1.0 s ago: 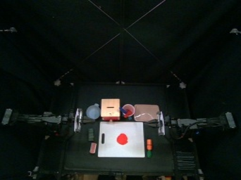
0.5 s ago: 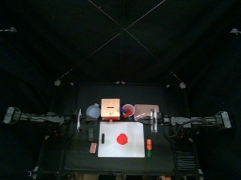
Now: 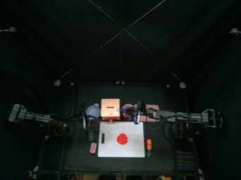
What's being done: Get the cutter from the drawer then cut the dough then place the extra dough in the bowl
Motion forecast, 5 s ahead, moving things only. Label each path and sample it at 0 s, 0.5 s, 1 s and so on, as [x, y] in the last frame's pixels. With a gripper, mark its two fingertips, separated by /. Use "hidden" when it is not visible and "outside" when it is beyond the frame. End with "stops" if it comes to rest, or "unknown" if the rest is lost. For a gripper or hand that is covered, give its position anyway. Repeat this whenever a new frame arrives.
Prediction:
wooden drawer with red front: [111, 113] [111, 113] [111, 113] [111, 113] [111, 113] [111, 113] [111, 114] [111, 115] [111, 115] [111, 118] [110, 122]
robot's left gripper: [99, 117]/[99, 122] [102, 120]/[104, 123] [106, 120]/[110, 122] [108, 119]/[113, 120] [109, 117]/[113, 118] [109, 117]/[114, 118] [109, 117]/[113, 118] [109, 118]/[113, 118] [109, 121]/[113, 121] [108, 125]/[112, 125] [108, 129]/[112, 129]
robot's right gripper: [125, 111]/[125, 111] [115, 109]/[115, 109] [110, 110]/[110, 110] stops

